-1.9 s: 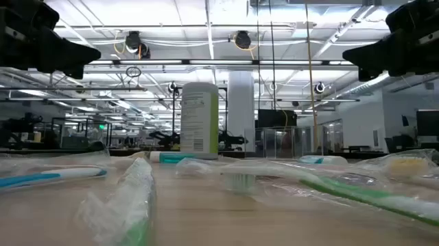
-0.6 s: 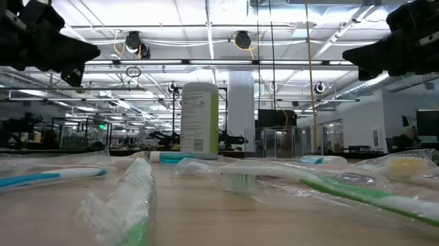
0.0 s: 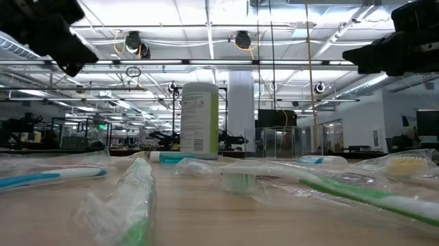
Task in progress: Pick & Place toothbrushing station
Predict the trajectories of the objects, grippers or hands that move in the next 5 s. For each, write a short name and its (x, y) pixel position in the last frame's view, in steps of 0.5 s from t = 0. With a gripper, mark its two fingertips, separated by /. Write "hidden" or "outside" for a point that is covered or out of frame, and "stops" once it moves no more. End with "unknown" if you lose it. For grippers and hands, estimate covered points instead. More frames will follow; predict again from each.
wrapped orange and white toothbrush: (114, 161) (114, 161) (114, 161) (114, 161) (114, 161) (115, 162) (120, 153) (137, 108) (157, 69) (189, 56) (220, 43)
robot's left gripper: (100, 66)/(98, 64) (125, 103)/(125, 100) (145, 98)/(145, 96) (126, 138)/(127, 137) (119, 155)/(125, 151) (114, 167)/(122, 165) (119, 159)/(121, 159) (137, 118)/(137, 118) (170, 56)/(170, 56) (198, 36)/(199, 35) (226, 27)/(226, 26)
robot's right gripper: (345, 61)/(345, 61) (345, 67)/(345, 67) (345, 69)/(345, 69) (345, 69)/(345, 69) (345, 68)/(345, 68) (345, 69)/(345, 69) (345, 69)/(345, 69) (345, 69)/(345, 69) (345, 69)/(345, 69) (343, 44)/(341, 46) (325, 32)/(320, 40)

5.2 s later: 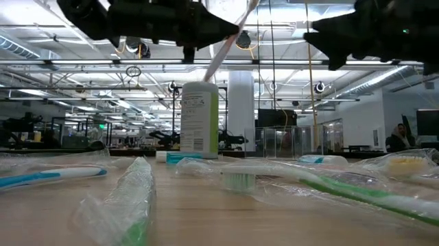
wrapped orange and white toothbrush: (233, 38) (235, 44) (236, 49) (235, 49) (247, 52) (275, 59) (300, 68) (309, 87) (318, 106) (322, 115) (324, 117)
robot's left gripper: (239, 30)/(239, 30) (249, 27)/(249, 26) (249, 27)/(249, 25) (248, 28)/(249, 26) (247, 35)/(249, 29) (232, 79)/(235, 75) (231, 82)/(234, 77) (231, 81)/(235, 76) (230, 85)/(234, 80) (231, 85)/(234, 80) (232, 78)/(235, 71)
robot's right gripper: (306, 34)/(300, 44) (258, 12)/(256, 24) (240, 18)/(239, 25) (240, 18)/(240, 18) (239, 31)/(239, 32) (259, 41)/(259, 42) (296, 63)/(296, 63) (303, 98)/(304, 98) (308, 108)/(309, 109) (307, 100)/(312, 102) (315, 76)/(324, 77)

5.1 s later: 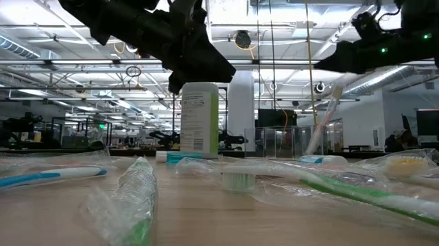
robot's left gripper: (231, 78)/(233, 72) (217, 99)/(219, 97) (199, 126)/(201, 126) (210, 111)/(212, 111) (196, 124)/(200, 124) (171, 132)/(172, 135) (165, 124)/(167, 123) (163, 139)/(166, 138) (163, 158)/(166, 158) stops
robot's right gripper: (316, 69)/(324, 70) (317, 24)/(320, 29) (317, 22)/(319, 27) (317, 21)/(319, 26) (316, 22)/(319, 27) (316, 24)/(318, 29) (313, 30)/(314, 36) (310, 33)/(312, 40) stops

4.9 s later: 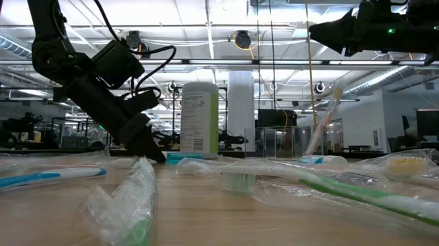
small teal mouthwash bottle: (180, 158) (180, 158) (180, 158) (190, 147) (225, 106) (254, 69) (256, 66) (256, 66) (258, 59) (262, 47) (267, 35)
robot's left gripper: (161, 160)/(165, 161) (161, 160)/(165, 161) (161, 161)/(164, 161) (164, 159)/(167, 159) (216, 101)/(219, 102) (234, 73)/(237, 72) (234, 72)/(237, 71) (234, 72)/(237, 71) (234, 72)/(237, 71) (240, 60)/(243, 58) (244, 48)/(248, 45)
robot's right gripper: (310, 34)/(311, 40) (310, 34)/(311, 40) (310, 34)/(311, 40) (310, 34)/(311, 40) (310, 34)/(311, 40) (309, 35)/(311, 42) (309, 36)/(311, 43) (309, 36)/(311, 43) (309, 36)/(311, 43) (309, 37)/(310, 43) (302, 50)/(301, 57)

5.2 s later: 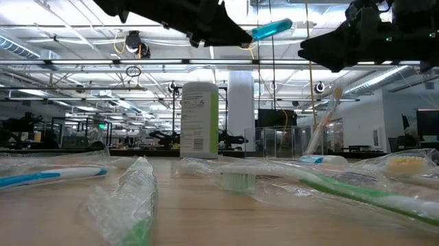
small teal mouthwash bottle: (268, 31) (268, 35) (268, 37) (263, 43) (247, 61) (240, 70) (246, 67) (252, 63) (252, 64) (259, 62) (276, 53)
robot's left gripper: (248, 40)/(251, 38) (248, 42)/(251, 40) (245, 50)/(248, 47) (239, 54)/(243, 49) (230, 64)/(237, 57) (222, 73)/(229, 66) (228, 66)/(235, 57) (232, 61)/(239, 52) (234, 60)/(240, 51) (237, 56)/(243, 46) (240, 50)/(248, 42)
robot's right gripper: (300, 50)/(298, 58) (296, 62)/(294, 69) (305, 46)/(298, 53) (280, 62)/(275, 56) (261, 83)/(261, 69) (257, 80)/(258, 65) (249, 74)/(251, 59) (250, 78)/(249, 68) (250, 76)/(250, 70) (252, 84)/(251, 79) (269, 84)/(269, 81)

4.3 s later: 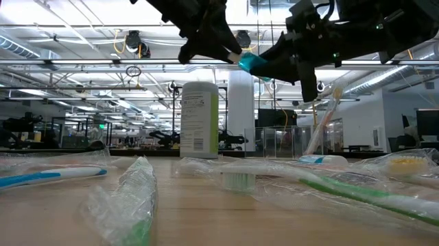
small teal mouthwash bottle: (252, 66) (269, 57) (287, 48) (299, 38) (299, 19) (302, 6) (302, 5) (303, 8) (303, 9) (298, 25) (293, 51)
robot's left gripper: (235, 59)/(240, 51) (235, 57)/(243, 50) (255, 25)/(260, 16) (261, 14)/(264, 4) outside outside outside outside outside (286, 16)/(289, 10) (270, 24)/(273, 20)
robot's right gripper: (251, 79)/(251, 74) (257, 86)/(258, 81) (284, 65)/(285, 64) (298, 48)/(298, 49) (294, 22)/(293, 26) (298, 6)/(295, 12) (299, 8)/(295, 14) (299, 11)/(296, 17) (300, 12)/(296, 18) (303, 37)/(298, 44) (323, 55)/(318, 61)

